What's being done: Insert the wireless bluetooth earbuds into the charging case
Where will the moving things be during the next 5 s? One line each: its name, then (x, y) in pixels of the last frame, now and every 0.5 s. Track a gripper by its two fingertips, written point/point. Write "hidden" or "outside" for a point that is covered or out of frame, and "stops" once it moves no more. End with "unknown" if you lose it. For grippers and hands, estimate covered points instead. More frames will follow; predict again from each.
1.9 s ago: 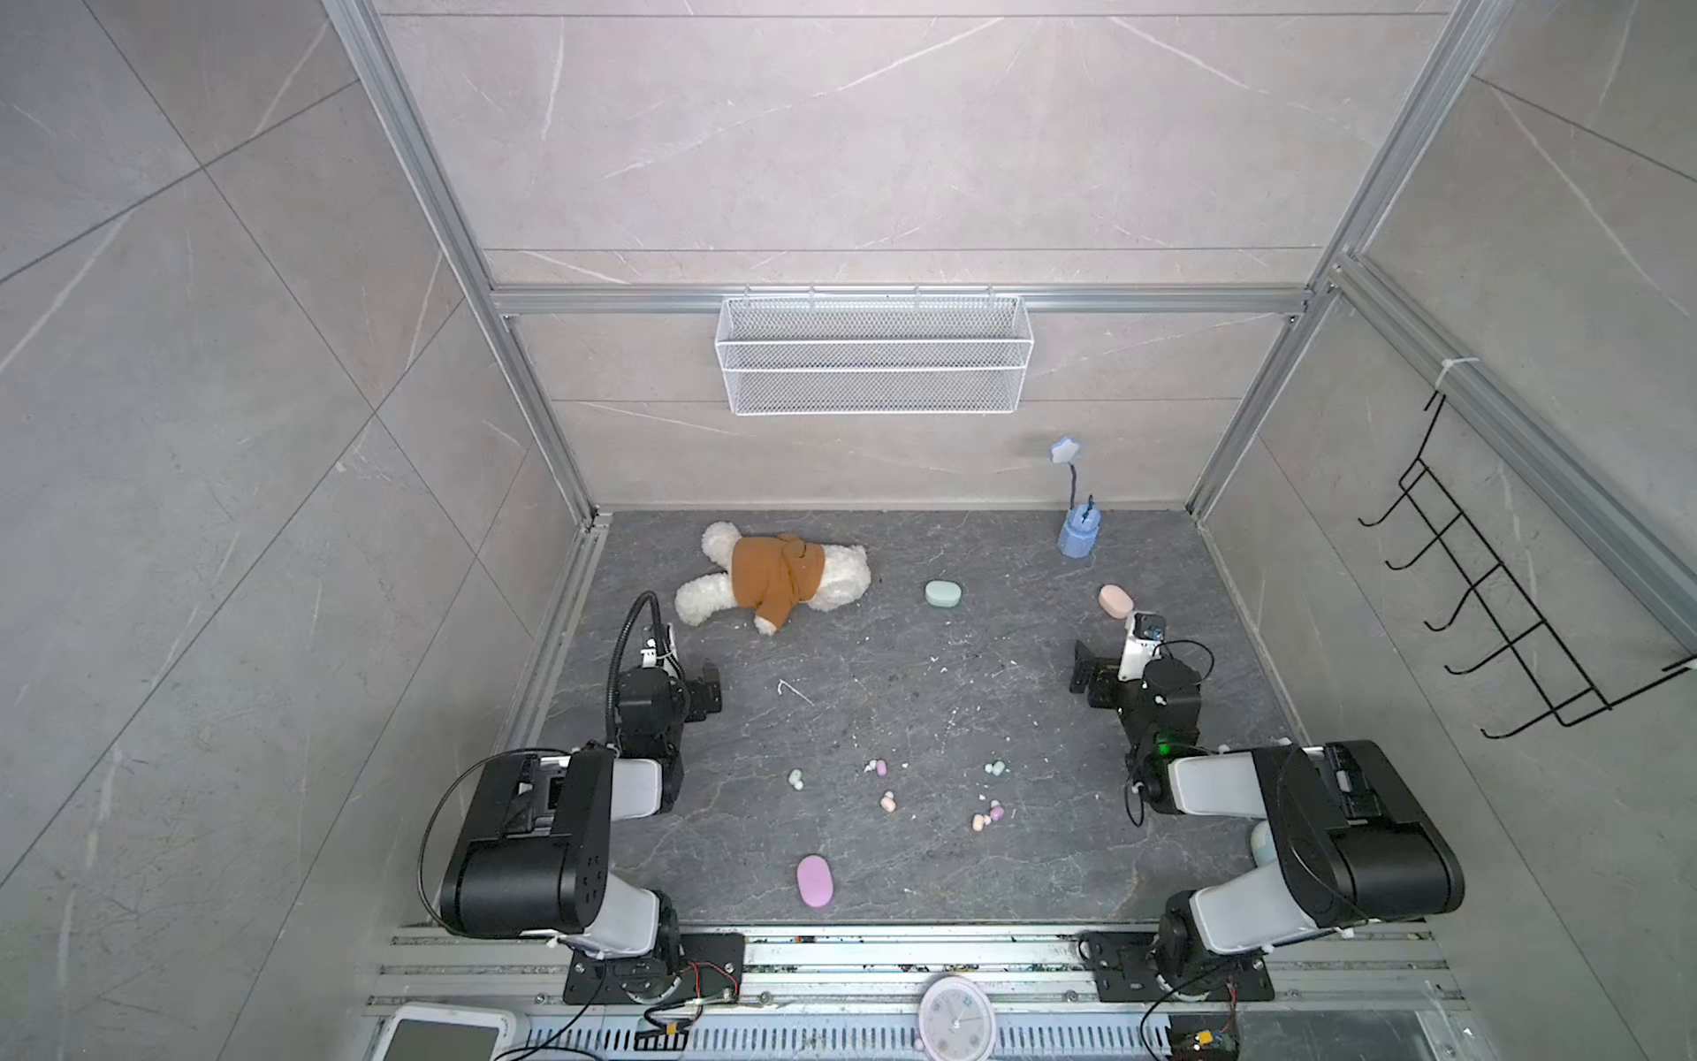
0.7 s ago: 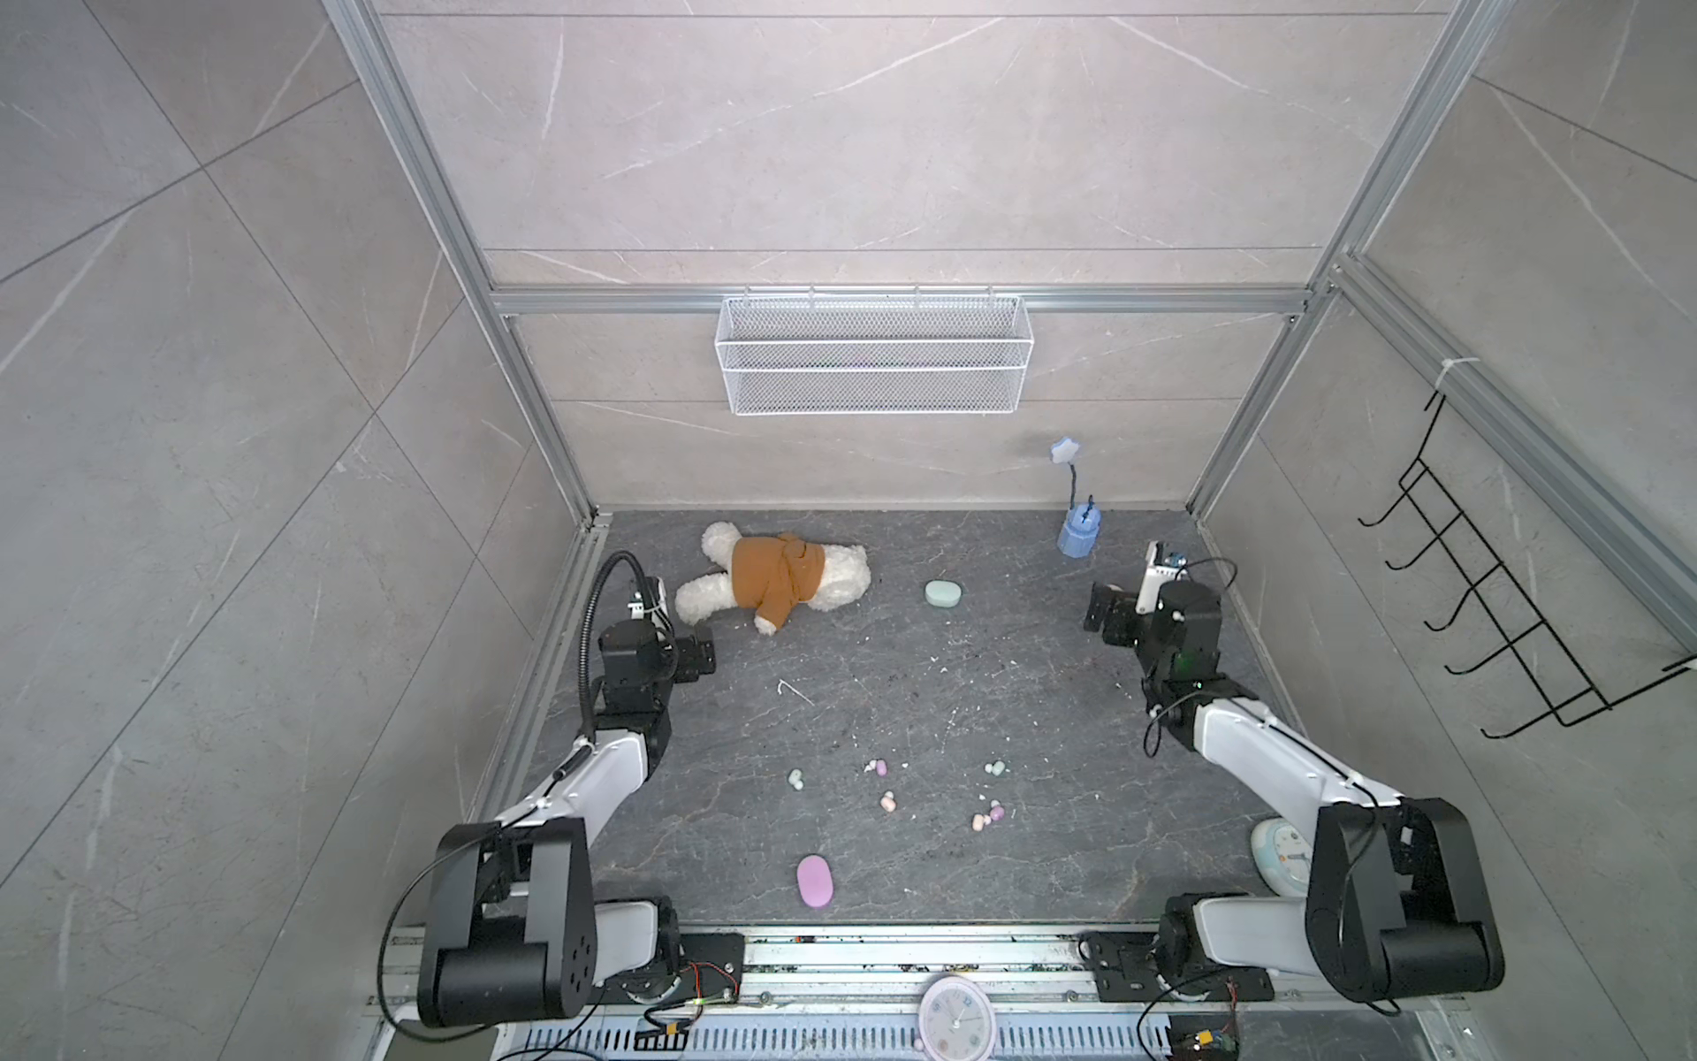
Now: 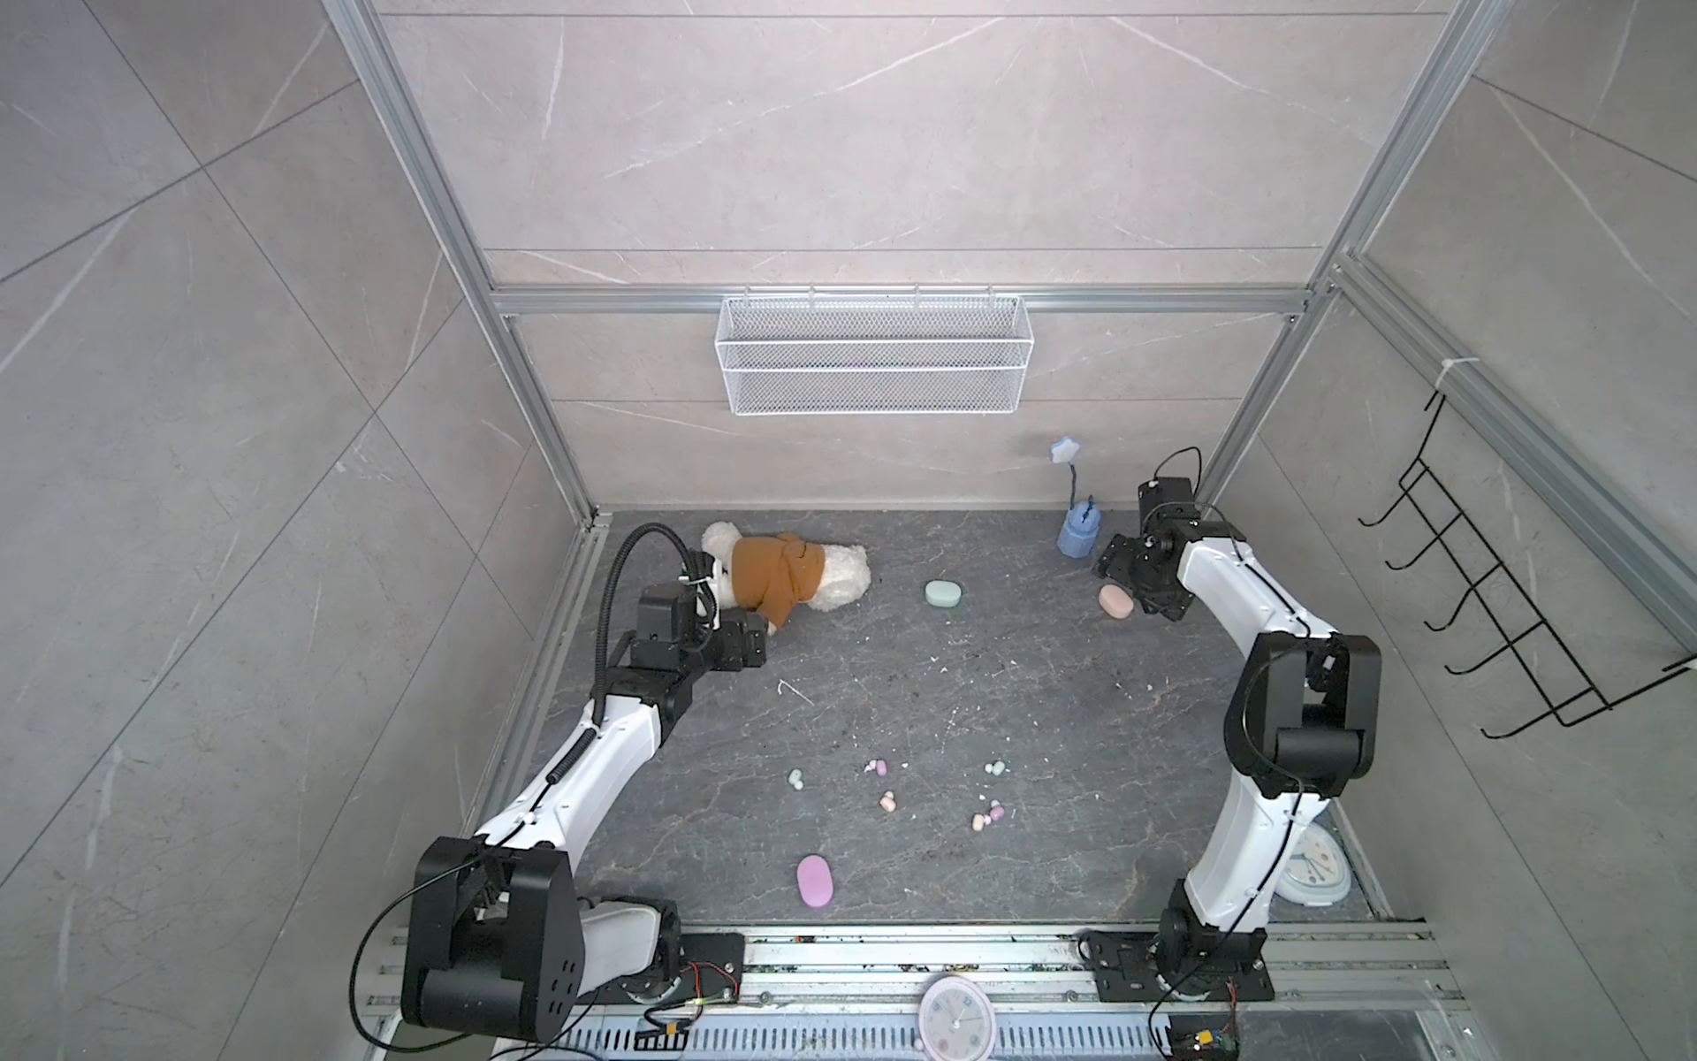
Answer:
peach charging case: (1116, 602) (1116, 602) (1116, 602) (1116, 602) (1116, 602) (1114, 602) (1112, 602) (1092, 620) (1032, 649) (979, 665) (949, 675)
left gripper: (761, 621)/(761, 655) (766, 621)/(766, 655) (768, 626)/(768, 660) (772, 629)/(772, 663) (776, 629)/(776, 663) (777, 629)/(777, 663) (777, 629)/(777, 663) (791, 634)/(787, 667) (831, 646)/(845, 674) (866, 660)/(890, 690) (887, 671)/(915, 709)
right gripper: (1098, 570)/(1132, 605) (1090, 570)/(1137, 617) (1087, 567)/(1136, 616) (1085, 567)/(1133, 617) (1089, 570)/(1134, 616) (1092, 579)/(1131, 615) (1093, 581)/(1128, 615) (1073, 598)/(1109, 637) (1019, 630)/(1052, 666) (965, 650)/(1000, 677) (934, 662)/(970, 684)

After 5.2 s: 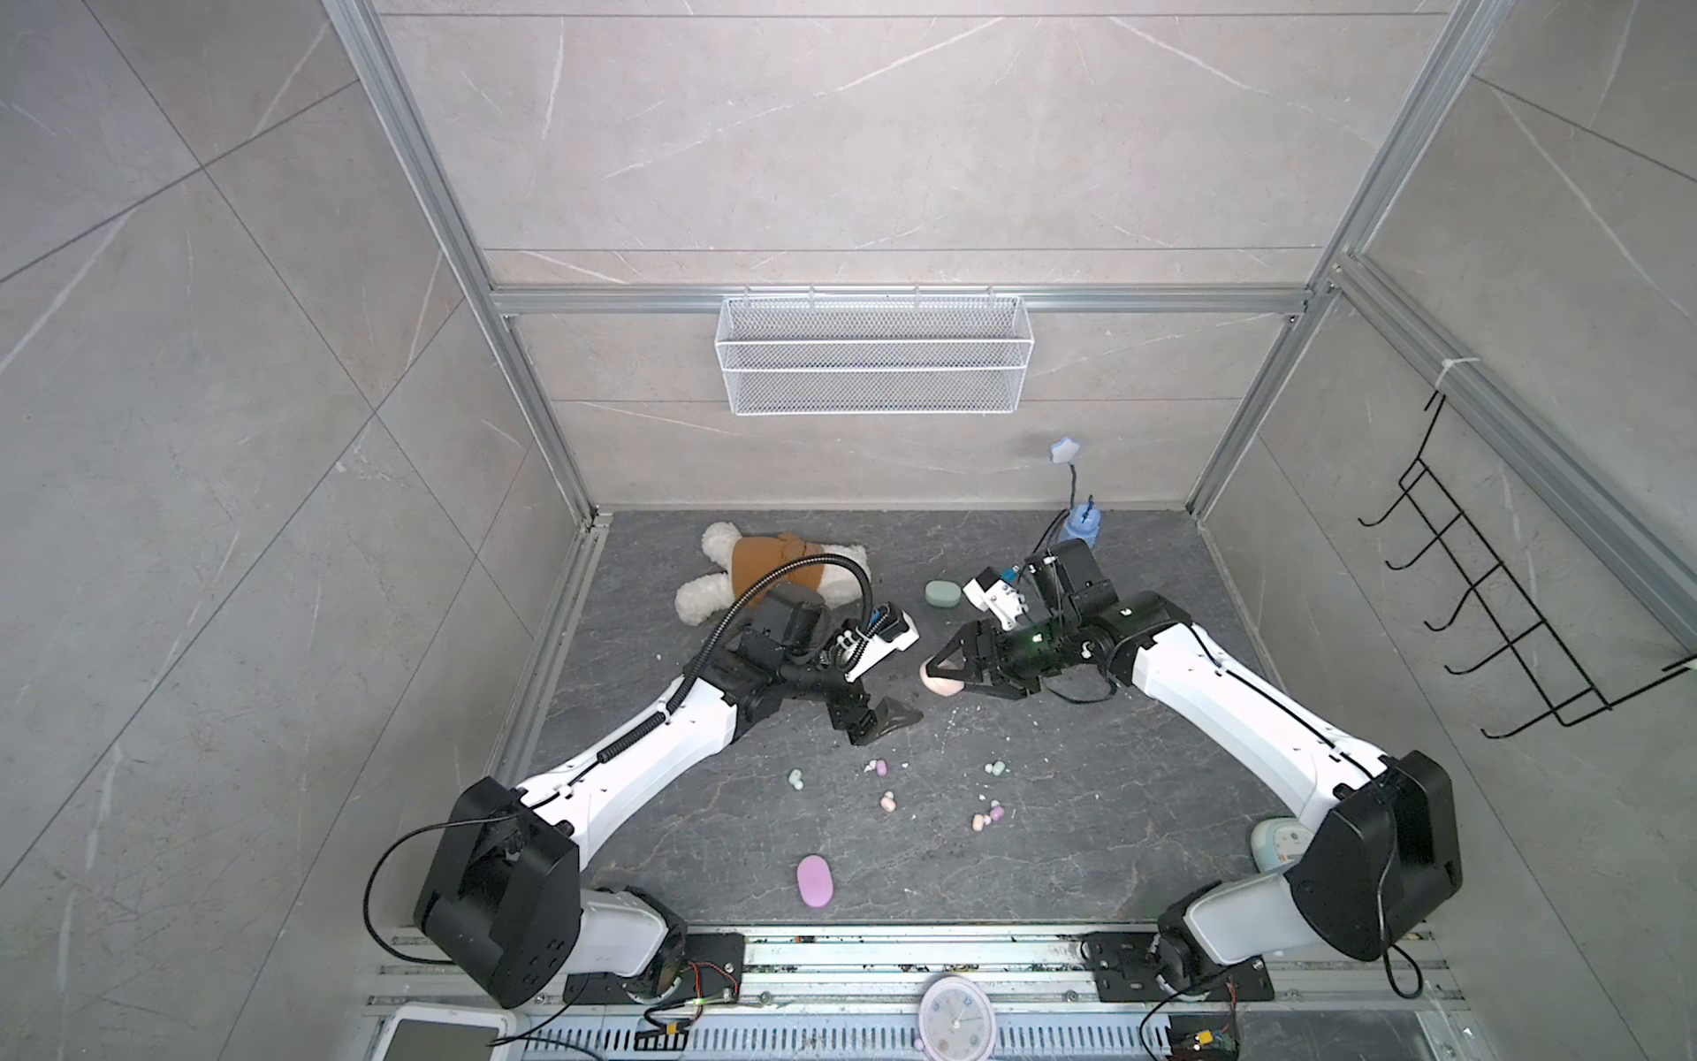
left gripper: (894, 674)/(923, 716) (918, 678)/(943, 721) (926, 677)/(947, 714) (928, 679)/(947, 706) (928, 679)/(947, 706) (928, 680)/(947, 707) (929, 685)/(947, 711) (931, 692)/(947, 718) (939, 693)/(955, 719) (943, 695)/(960, 724) (944, 702)/(963, 731)
right gripper: (928, 666)/(963, 687) (920, 668)/(955, 687) (920, 668)/(955, 687) (920, 668)/(955, 687) (920, 668)/(955, 687) (922, 666)/(956, 689) (933, 657)/(956, 687) (952, 653)/(959, 677) (975, 676)/(977, 686) (964, 691)/(969, 701) (955, 692)/(961, 703)

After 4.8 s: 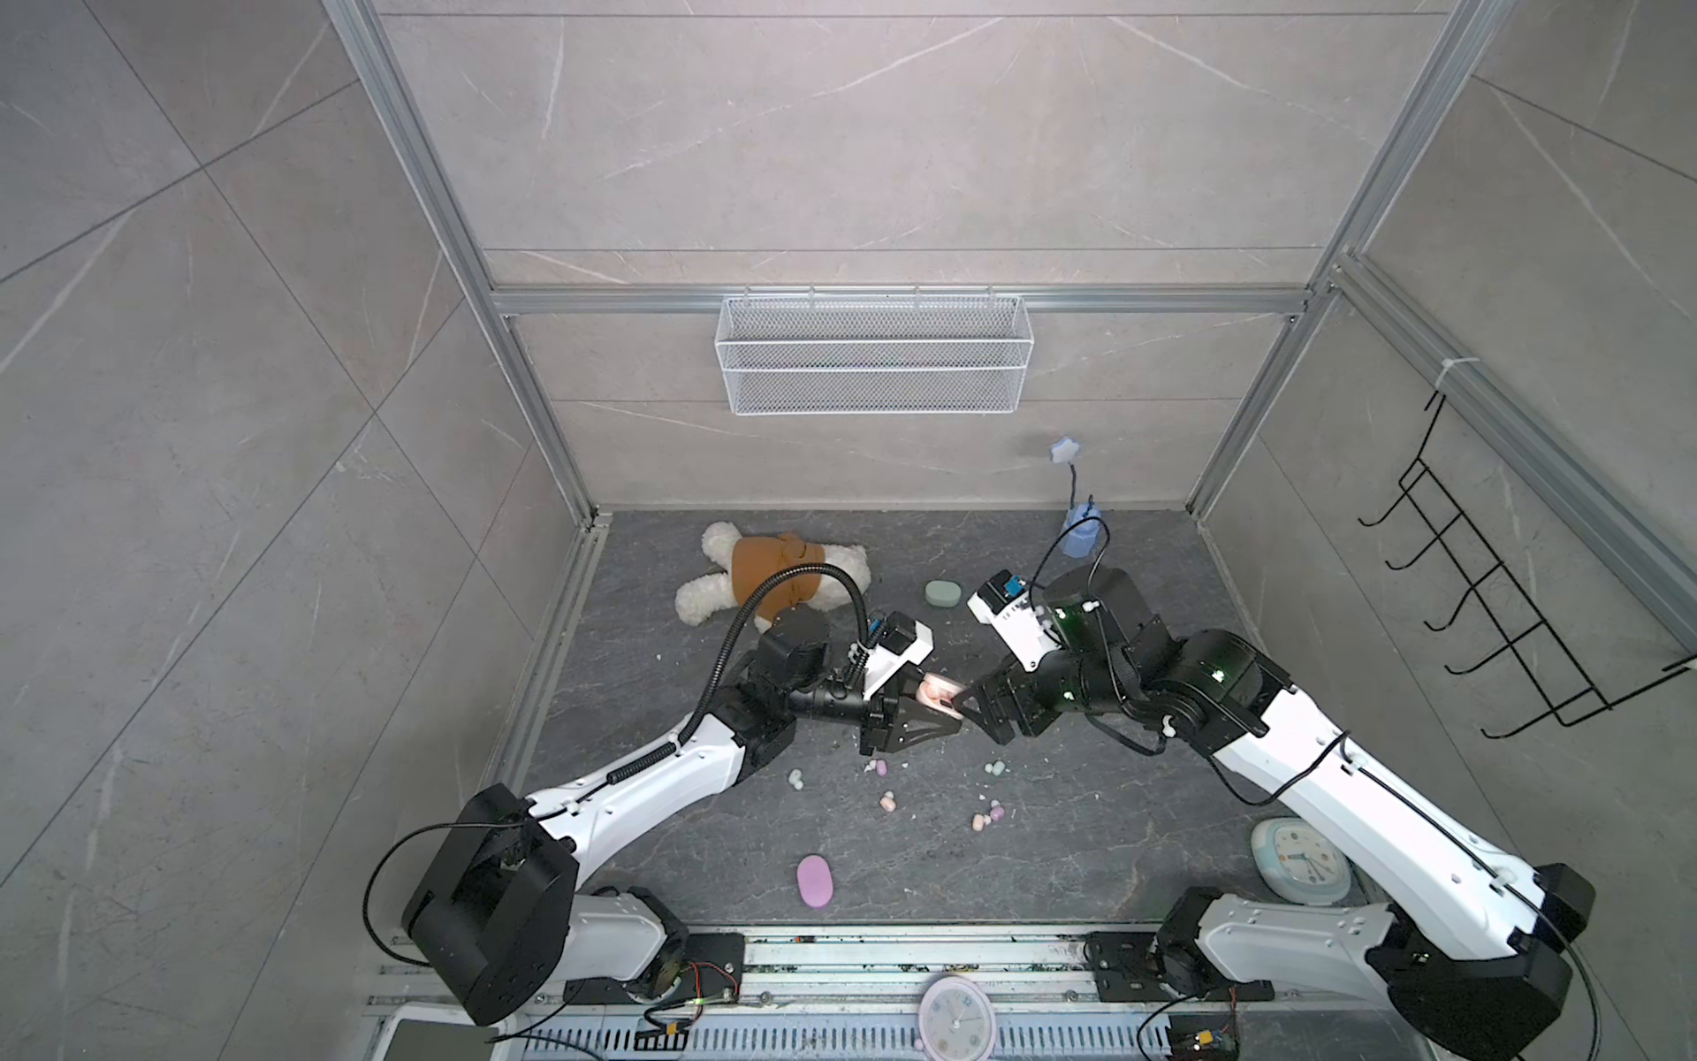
peach charging case: (941, 695) (945, 699) (937, 708) (909, 702) (887, 702) (879, 701) (873, 696) (872, 695) (870, 696) (863, 699) (855, 703)
left gripper: (944, 698)/(963, 727) (944, 709)/(963, 738) (938, 721)/(955, 749) (913, 717)/(929, 741) (892, 718)/(908, 740) (886, 717)/(902, 738) (881, 712)/(897, 735) (880, 711)/(896, 735) (878, 712)/(894, 735) (873, 715)/(889, 737) (865, 719)/(881, 741)
right gripper: (955, 698)/(960, 708) (956, 684)/(962, 695) (951, 684)/(956, 693) (959, 695)/(962, 705) (956, 774)/(971, 795) (944, 812)/(984, 834) (935, 819)/(980, 838) (923, 815)/(968, 828) (918, 807)/(964, 818) (921, 797)/(966, 806) (917, 789)/(964, 795)

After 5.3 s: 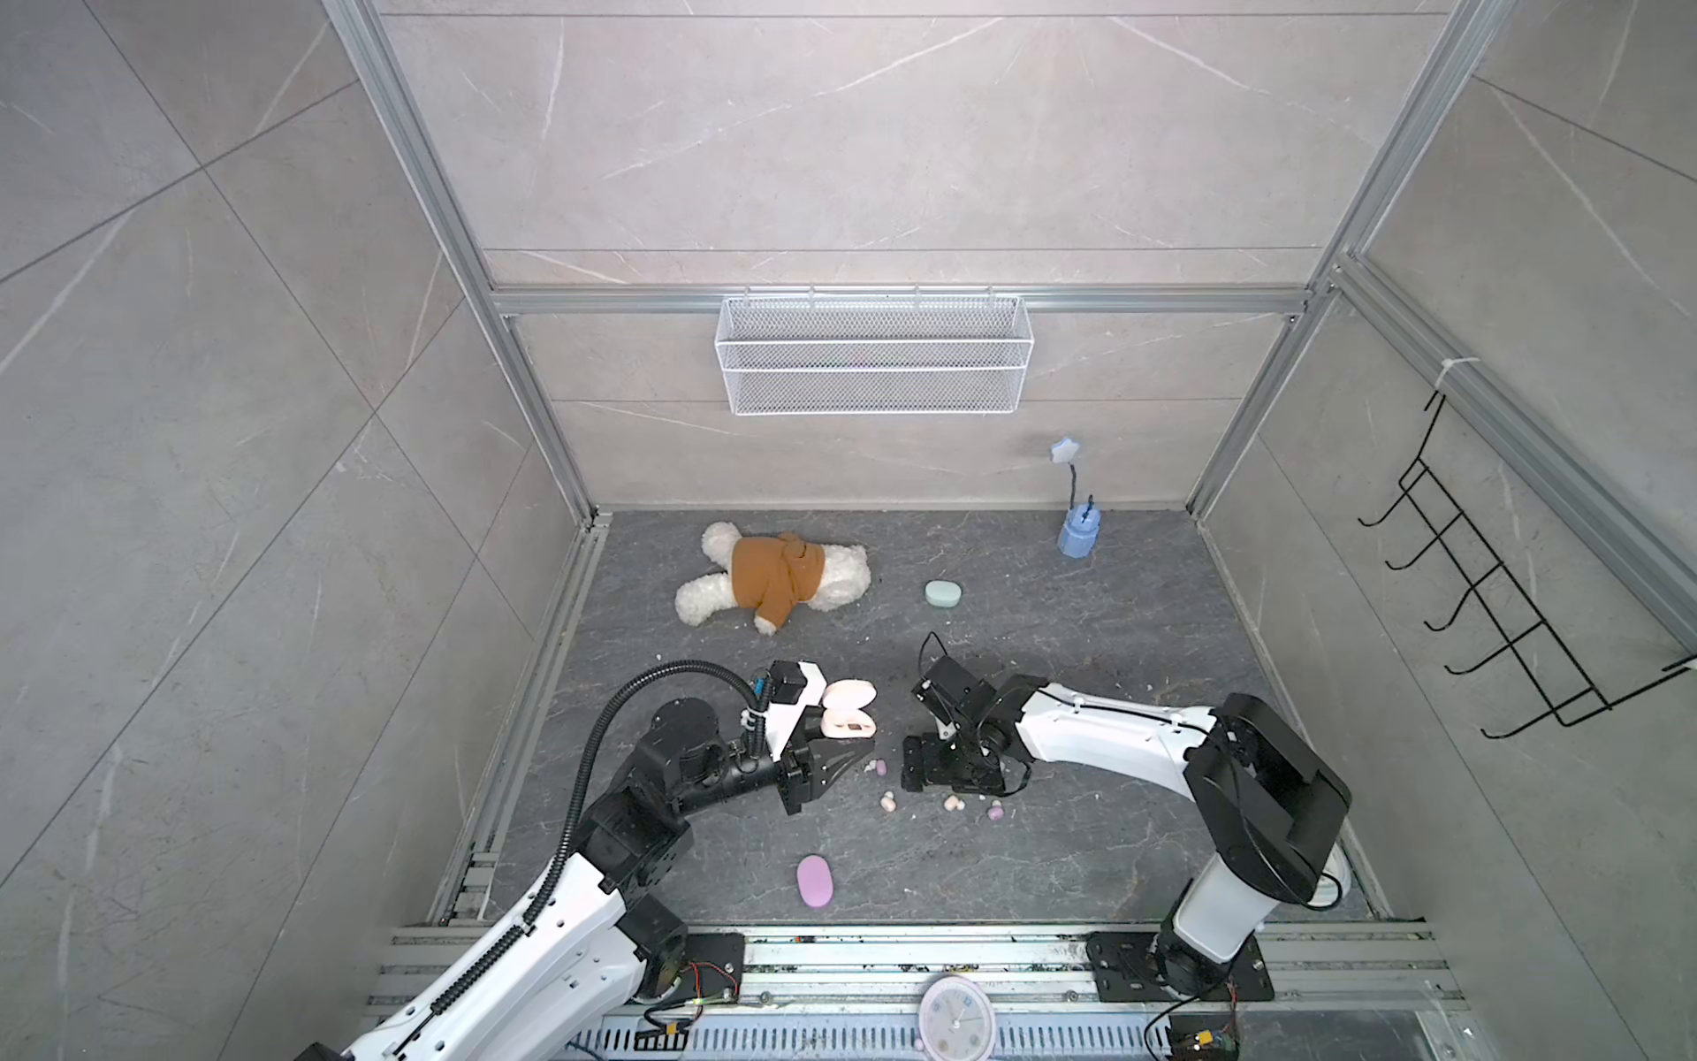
peach charging case: (848, 708) (847, 708) (846, 708) (844, 709) (841, 711) (838, 714) (826, 719) stops
peach earbud: (955, 801) (950, 808) (946, 814) (940, 819) stops
right gripper: (909, 788)/(957, 790) (905, 799)/(955, 803) (901, 810)/(953, 815) (902, 814)/(952, 818) (907, 813)/(952, 815) (912, 812)/(952, 812) (911, 815)/(948, 816) (909, 818)/(944, 821) stops

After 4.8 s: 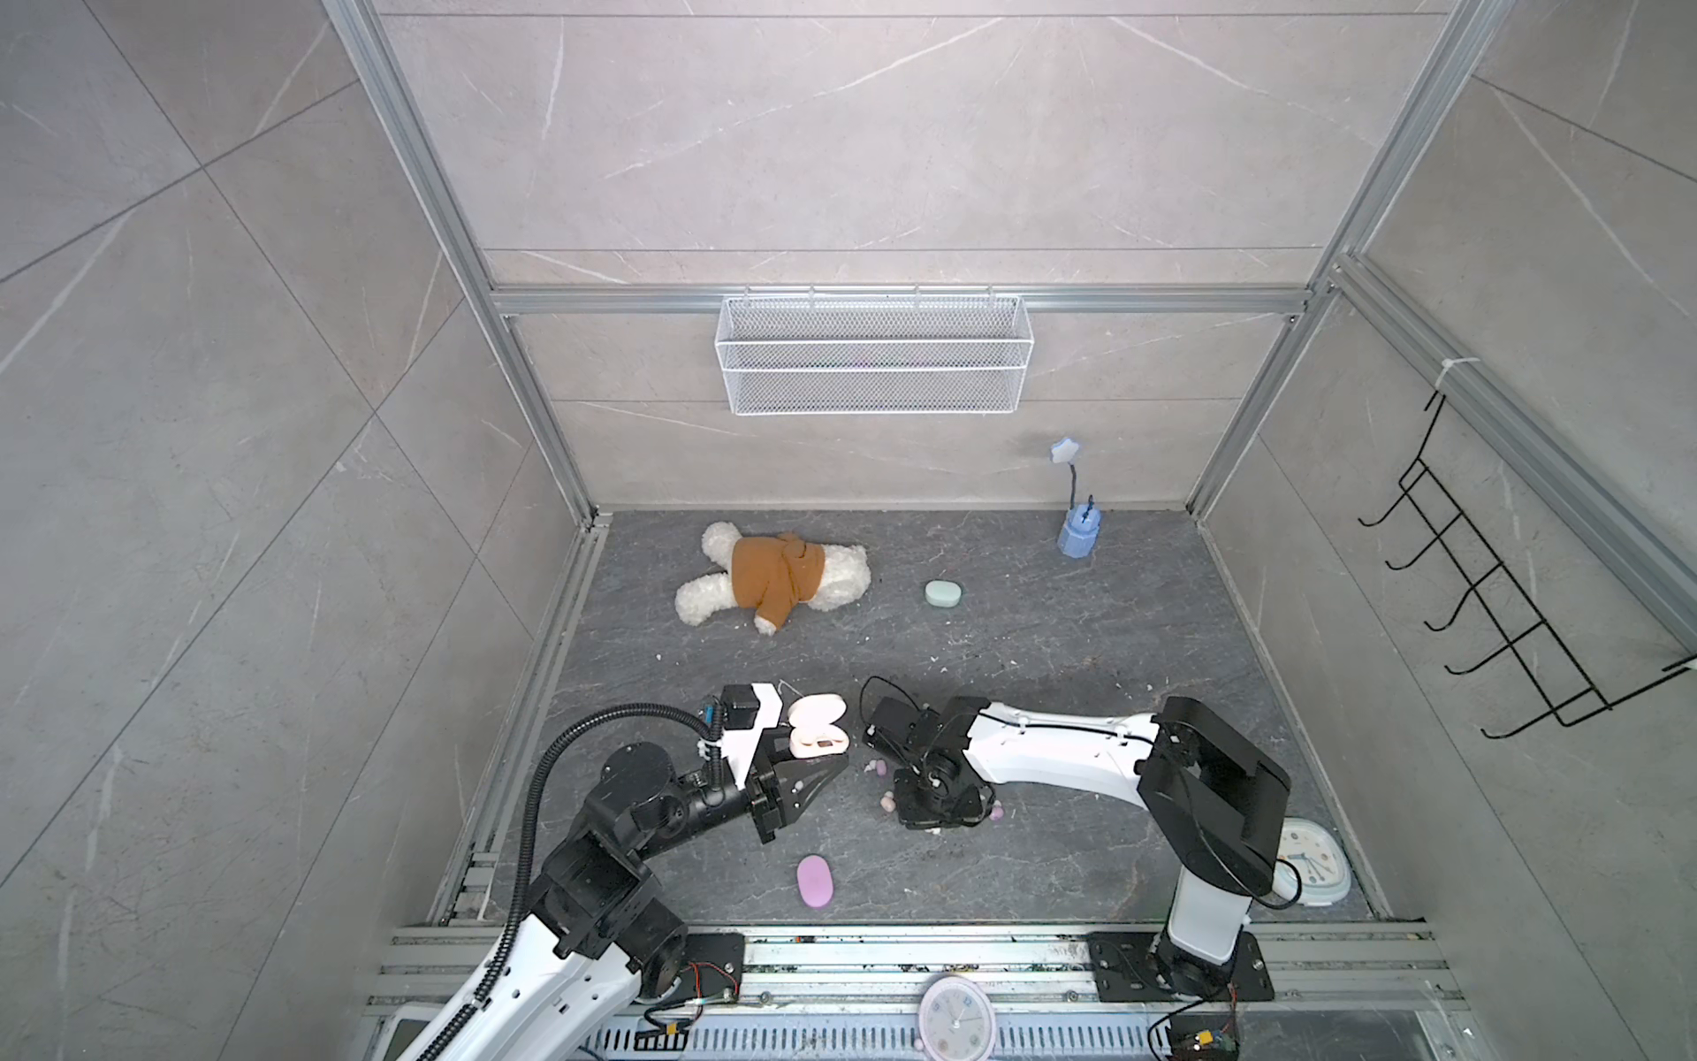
peach charging case: (817, 724) (825, 721) (872, 684) (913, 663) (954, 642) (971, 634) stops
peach earbud: (933, 825) hidden hidden hidden (971, 650) stops
left gripper: (830, 740)/(848, 761) (838, 737)/(856, 756) (883, 700)/(899, 724) (920, 679)/(938, 704) (958, 658)/(976, 684) (973, 650)/(992, 676) stops
right gripper: (925, 825)/(939, 825) (917, 814)/(928, 817) (968, 732)/(973, 740) (970, 696)/(973, 704) (972, 659)/(973, 667) (973, 642)/(973, 650) (973, 642)/(973, 650) (971, 640)/(971, 648) (973, 639)/(973, 647) (968, 639)/(968, 647) (957, 634)/(960, 645)

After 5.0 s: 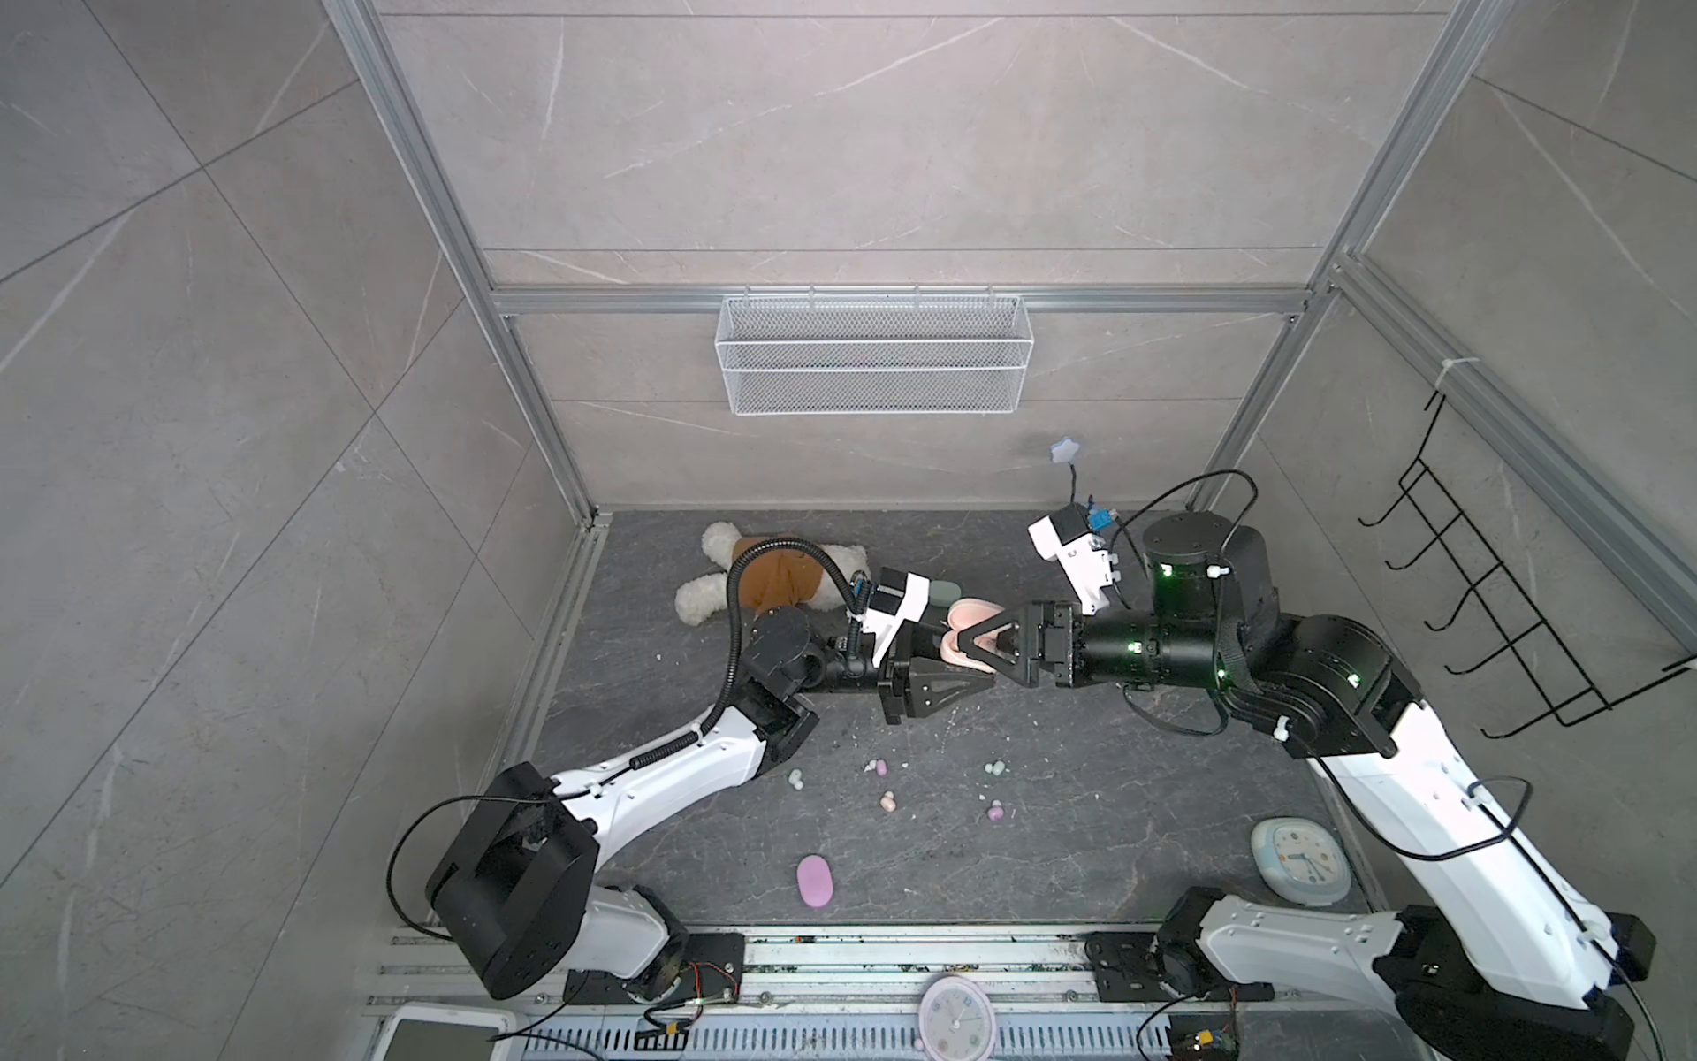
peach charging case: (973, 634) (966, 648) (906, 659) (852, 689) (815, 716) stops
peach earbud: (968, 653) (961, 666) (904, 672) (849, 702) (815, 729) stops
peach earbud: (888, 801) (888, 801) (888, 801) (888, 801) hidden hidden hidden hidden (917, 782) stops
left gripper: (976, 655)/(994, 682) (970, 668)/(988, 694) (915, 674)/(931, 698) (864, 705)/(882, 729) (828, 732)/(847, 756) stops
right gripper: (957, 634)/(960, 645) (958, 645)/(960, 656) (971, 709)/(976, 717) (920, 803)/(949, 798) (881, 812)/(923, 807) (876, 814)/(918, 809) (896, 814)/(936, 806) (901, 801)/(936, 798) (899, 782)/(931, 788) stops

